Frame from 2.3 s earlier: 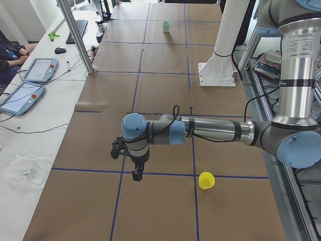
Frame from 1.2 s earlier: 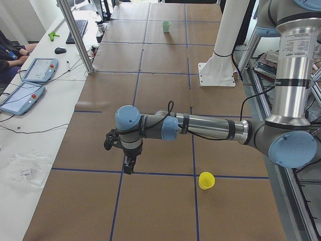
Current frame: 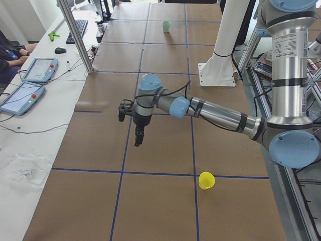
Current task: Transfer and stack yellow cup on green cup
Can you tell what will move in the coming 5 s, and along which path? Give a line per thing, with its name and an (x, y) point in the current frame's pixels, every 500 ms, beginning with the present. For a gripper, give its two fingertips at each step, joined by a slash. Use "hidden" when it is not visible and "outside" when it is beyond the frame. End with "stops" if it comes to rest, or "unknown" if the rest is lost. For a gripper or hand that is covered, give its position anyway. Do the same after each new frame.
robot's left gripper: (135, 147)/(136, 133) (153, 146)/(147, 134) (165, 157)/(156, 146) (176, 167)/(163, 158) (187, 168)/(172, 162) (198, 167)/(181, 165) (209, 163)/(192, 163) (211, 163)/(195, 164) (211, 166)/(194, 167) (211, 172)/(195, 172) (212, 178)/(196, 179)

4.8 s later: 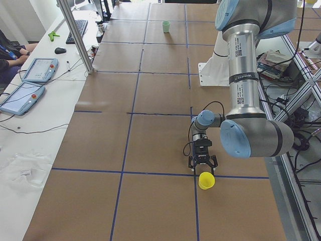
yellow cup: (206, 181) (206, 181) (206, 181) (205, 182) (203, 183) (189, 181) (169, 178) (150, 175) (126, 155) (115, 128) (112, 100)
robot's left gripper: (212, 176)/(196, 177) (212, 181)/(196, 182) (213, 186)/(196, 186) (212, 189)/(198, 189) (211, 190)/(198, 190) (201, 194)/(187, 193) (181, 197)/(167, 193) (158, 191)/(145, 185) (122, 161)/(115, 153) (104, 128)/(100, 120) (102, 102)/(100, 94)

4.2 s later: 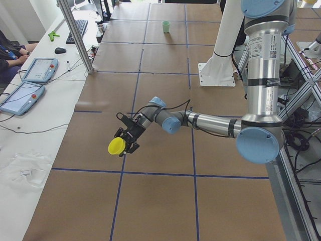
yellow cup: (117, 146) (114, 118) (110, 91) (111, 70) (120, 61) (128, 53) (134, 47) (135, 47) stops
robot's left gripper: (115, 150)/(109, 142) (101, 119)/(97, 111) (104, 94)/(103, 87) (112, 74)/(113, 68) (124, 61)/(126, 55) (130, 55)/(132, 50) (132, 55)/(133, 50) (133, 55)/(134, 50) stops
robot's right gripper: (160, 3)/outside (161, 3)/outside (161, 3)/outside (159, 3)/outside (155, 4)/(154, 0) (149, 8)/(148, 5) (144, 13)/(143, 9) (140, 21)/(140, 18) (132, 31)/(134, 27) (132, 42)/(134, 36) (135, 47)/(137, 41)

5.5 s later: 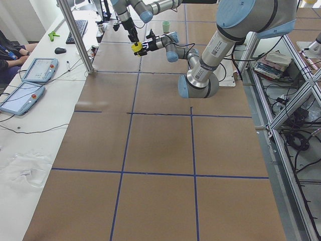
yellow cup: (137, 47) (137, 47) (137, 47) (137, 47) (137, 47) (137, 47) (137, 48) (137, 46) (134, 41) (128, 33) (122, 25)
robot's left gripper: (134, 55)/(136, 50) (134, 55)/(136, 50) (135, 55)/(136, 50) (135, 55)/(136, 50) (134, 55)/(136, 50) (134, 55)/(136, 50) (135, 56)/(137, 49) (135, 58)/(137, 51) (137, 60)/(139, 54) (137, 62)/(139, 55) (132, 61)/(135, 55)
robot's right gripper: (136, 47)/(138, 43) (137, 47)/(138, 44) (137, 47)/(138, 44) (137, 47)/(138, 44) (138, 47)/(139, 45) (139, 46)/(139, 46) (139, 46)/(139, 46) (138, 44)/(138, 44) (133, 37)/(133, 37) (126, 27)/(126, 27) (123, 22)/(124, 22)

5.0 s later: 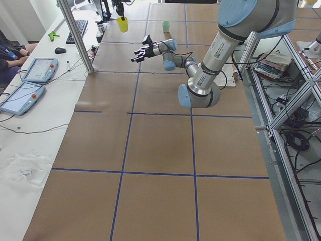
yellow cup: (122, 25) (133, 21) (143, 17) (152, 14) (161, 13) (167, 13) (165, 16) (165, 17) (165, 18) (166, 21) (166, 23)
robot's left gripper: (132, 61)/(135, 55) (123, 65)/(128, 59) (116, 82)/(121, 76) (115, 99)/(121, 92) (122, 109)/(128, 100) (126, 111)/(132, 101) stops
robot's right gripper: (123, 22)/(124, 22) (129, 18)/(129, 18) (142, 15)/(142, 15) (155, 11)/(155, 11) (164, 9)/(164, 9) (166, 12)/(166, 12) (165, 15)/(165, 14) (164, 16)/(164, 15) (165, 16)/(165, 16) (165, 17)/(164, 14) (164, 13)/(163, 9)

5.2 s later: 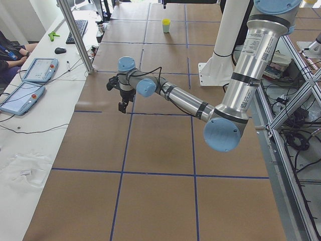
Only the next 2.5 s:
robot's left gripper: (124, 113)/(131, 103) (117, 132)/(127, 120) (137, 165)/(144, 148) (147, 177)/(152, 159) stops

